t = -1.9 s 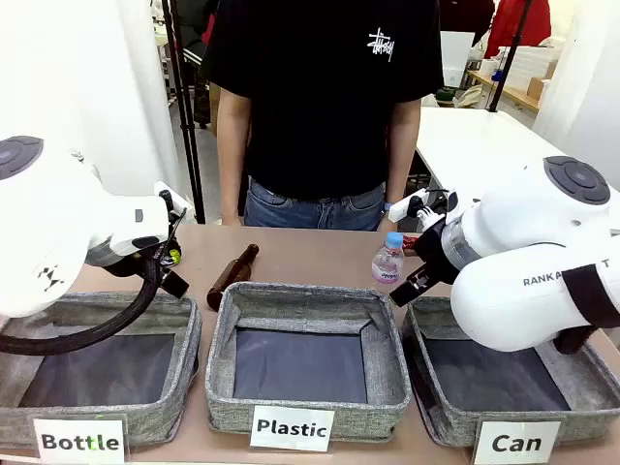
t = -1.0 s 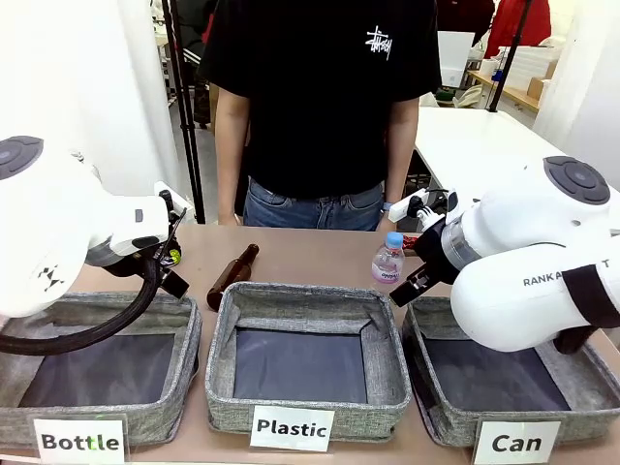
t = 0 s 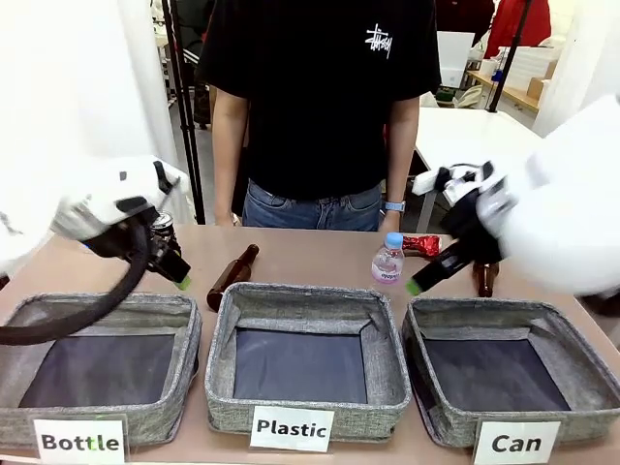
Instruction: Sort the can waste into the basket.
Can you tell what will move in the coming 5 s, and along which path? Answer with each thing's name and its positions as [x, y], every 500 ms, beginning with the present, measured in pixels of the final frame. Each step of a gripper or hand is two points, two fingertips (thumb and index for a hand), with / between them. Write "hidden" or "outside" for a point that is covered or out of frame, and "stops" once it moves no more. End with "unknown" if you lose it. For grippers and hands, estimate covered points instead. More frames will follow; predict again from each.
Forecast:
large clear plastic bottle: [85, 203] [85, 203] [85, 203] [85, 203] [85, 203] [107, 194] [203, 179] [273, 183] [286, 230] [299, 309] [305, 362]
hand on the left: [233, 235]/[226, 249] [221, 234]/[212, 246] [209, 233]/[198, 243] [182, 225]/[169, 229] [108, 197]/[61, 175] [107, 207]/[82, 184] [211, 168]/[182, 171] [261, 164]/[246, 184] [267, 213]/[260, 244] [283, 238]/[259, 275] [295, 234]/[254, 270]
robot's left gripper: [187, 285]/[150, 265] [79, 244]/[65, 244] outside outside outside stops
robot's right gripper: [441, 268]/[409, 288] [554, 251]/[541, 234] outside outside outside [581, 242]/[560, 203] [538, 239]/[494, 227] [537, 240]/[494, 228] [511, 225]/[469, 222] [475, 230]/[438, 232] [452, 227]/[419, 231]

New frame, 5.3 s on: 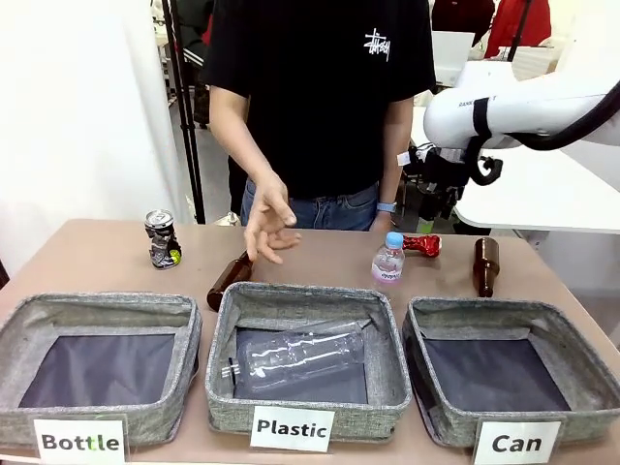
crushed red can: [419, 245] [419, 245] [419, 245] [419, 245] [419, 245] [419, 244] [421, 236] [485, 223] [536, 261] [579, 312] [577, 337]
brown glass bottle: [486, 264] [486, 264] [486, 264] [486, 264] [486, 264] [486, 264] [486, 264] [486, 264] [460, 251] [428, 235] [359, 197]
hand on the left: [293, 223]/[253, 259] [254, 206]/[244, 213] [227, 217]/[219, 226] [201, 228]/[194, 240] [197, 231]/[191, 243] [195, 231]/[189, 243] [210, 231]/[203, 244] [228, 233]/[221, 246] [249, 231]/[242, 242] [272, 227]/[264, 236] [310, 181]/[302, 212]
hand on the right: [369, 237]/[376, 250] [357, 238]/[364, 251] [346, 237]/[353, 249] [334, 235]/[341, 247] [332, 236]/[340, 249] [337, 231]/[344, 243] [345, 230]/[352, 242] [383, 224]/[392, 234] [404, 225]/[416, 236] [419, 230]/[433, 241] [359, 189]/[357, 211]
robot's right gripper: [445, 221]/[425, 232] [430, 224]/[440, 245] [427, 226]/[442, 248] [414, 224]/[426, 247] [406, 238]/[416, 259] [408, 240]/[416, 254] [411, 247]/[415, 252] [478, 233]/[486, 237] [563, 294]/[576, 303] [583, 335]/[598, 348] [571, 306]/[618, 344]

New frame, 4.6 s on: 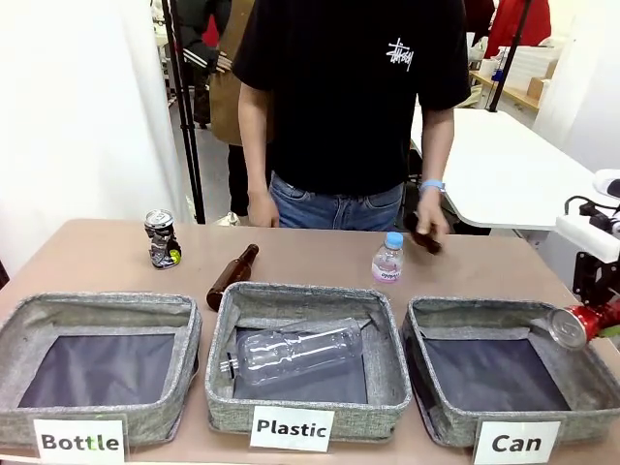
crushed red can: [588, 323] [574, 341] [560, 368] [548, 390] stops
brown glass bottle: [421, 232] [343, 188] [297, 193] [252, 221] [173, 290] [95, 359] [111, 366] [118, 368] stops
hand on the left: [276, 227]/[268, 235] [319, 169]/[310, 206] [304, 171]/[287, 206] [267, 198]/[240, 224] [198, 265]/[163, 281] [129, 332]/[86, 339] [152, 345]/[101, 353] [231, 219]/[212, 241] [240, 225]/[232, 237] stops
hand on the right: [421, 231]/[437, 242] [344, 178]/[338, 203] [321, 179]/[312, 202] [319, 194]/[313, 212] [350, 212]/[350, 225] [381, 231]/[387, 238] [377, 232]/[383, 241] [375, 235]/[382, 247] [365, 237]/[372, 249] stops
robot's right gripper: [583, 332]/[598, 344] [572, 309]/[613, 342] [566, 303]/[614, 342] [558, 298]/[605, 339] [510, 234]/[536, 257] [514, 217]/[541, 223] [518, 203]/[553, 198] [513, 207]/[541, 197] [508, 223]/[530, 189] stops

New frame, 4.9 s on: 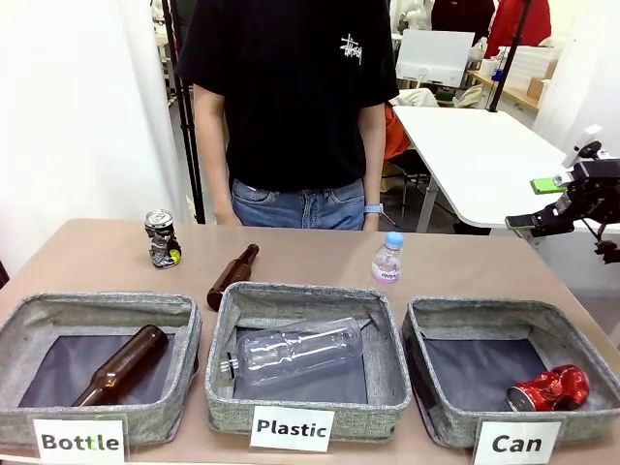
brown glass bottle: [232, 278] [232, 278] [232, 278] [232, 278] [236, 272] [252, 239] [268, 207] [208, 250] [128, 312] [67, 362] [77, 367]
hand on the left: [241, 230]/[233, 241] [244, 227]/[237, 237] [251, 221]/[244, 231] [261, 235]/[243, 246] [263, 256]/[231, 269] [268, 220]/[238, 241] [272, 184]/[246, 214] [225, 224]/[196, 254] [166, 284]/[132, 312] [129, 320]/[92, 344] [183, 264]/[150, 279]
hand on the right: [362, 240]/[369, 253] [364, 239]/[371, 252] [367, 237]/[373, 250] [373, 236]/[380, 249] [379, 239]/[385, 251] [382, 241]/[388, 253] [386, 243]/[392, 255] [385, 240]/[391, 253] [384, 237]/[390, 250] [381, 235]/[388, 247] [374, 237]/[381, 250]
robot's left gripper: outside outside outside [76, 230]/[75, 264] [93, 188]/[84, 210] [93, 189]/[81, 211] [105, 191]/[90, 202] [119, 231]/[111, 222] [38, 206]/[32, 205] outside outside

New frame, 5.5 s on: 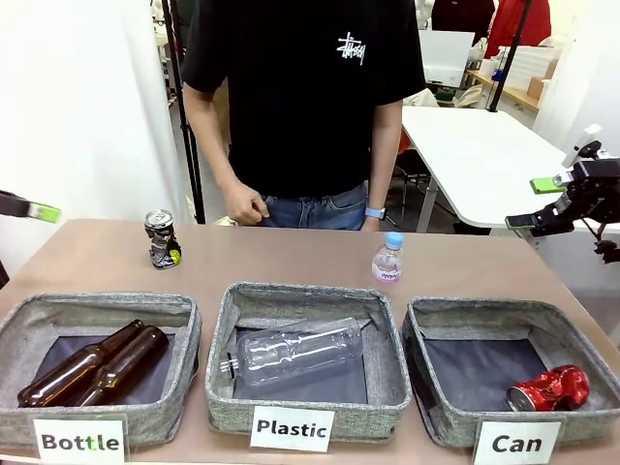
small plastic bottle with blue cap: [387, 266] [387, 266] [387, 266] [387, 266] [387, 266] [387, 266] [380, 259] [350, 241] [344, 293] [326, 373] [306, 387]
hand on the left: [267, 215]/[259, 220] [236, 231]/[229, 243] [229, 233]/[223, 245] [236, 233]/[229, 246] [250, 232]/[242, 245] [261, 232]/[253, 244] stops
hand on the right: [360, 240]/[367, 253] [355, 239]/[362, 251] [357, 238]/[363, 251] [362, 234]/[368, 247] [371, 222]/[376, 238] [376, 220]/[386, 239] [369, 245]/[398, 270] [376, 233]/[378, 262] [380, 247]/[364, 284] [387, 253]/[359, 297] [377, 240]/[349, 269]
robot's left gripper: [60, 219]/[53, 212] [120, 241]/[109, 230] [110, 241]/[101, 230] [113, 254]/[114, 233] [132, 257]/[136, 232] [154, 261]/[156, 240] [165, 267]/[169, 246] [171, 265]/[176, 246] [184, 256]/[187, 242] [186, 256]/[189, 247] [187, 251]/[187, 248]

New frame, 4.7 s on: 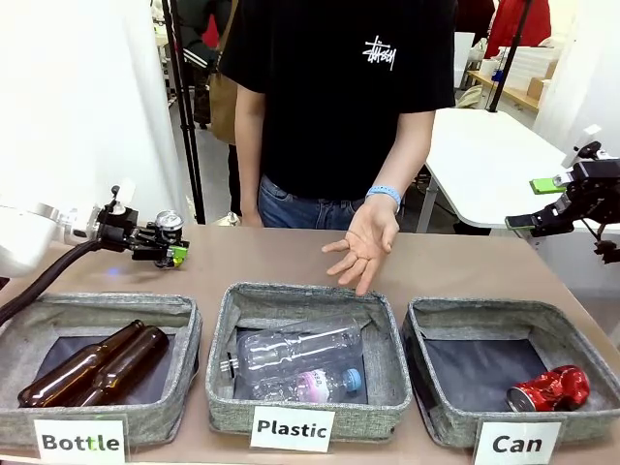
crushed black can: [170, 239] [156, 232] [48, 209] [7, 267] [40, 269] [188, 285] [441, 278] [532, 310] [541, 317] [493, 346] [457, 373]
hand on the left: [262, 232]/[254, 245] [259, 232]/[251, 245] [249, 232]/[241, 245] [234, 234]/[227, 247] [228, 234]/[221, 247] [231, 234]/[224, 247] outside outside [268, 233]/[261, 246] stops
hand on the right: [388, 250]/[360, 294] [369, 233]/[342, 252] [353, 222]/[360, 227] [360, 239]/[367, 250] [356, 239]/[363, 252] [360, 239]/[366, 252] outside outside outside outside outside
robot's left gripper: [188, 251]/[189, 250] [179, 245]/[180, 243] [88, 222]/[90, 221] [34, 292]/[38, 289] [36, 291]/[40, 288] [172, 315]/[176, 311] [451, 322]/[452, 317] [519, 352]/[519, 348] [526, 347]/[526, 340] [522, 355]/[522, 331] [520, 360]/[517, 316]
robot's right gripper: [508, 223]/[531, 188] [508, 223]/[531, 188] [508, 223]/[531, 188] [509, 223]/[531, 188] [508, 223]/[531, 188] [572, 228]/[590, 194] outside outside outside stops

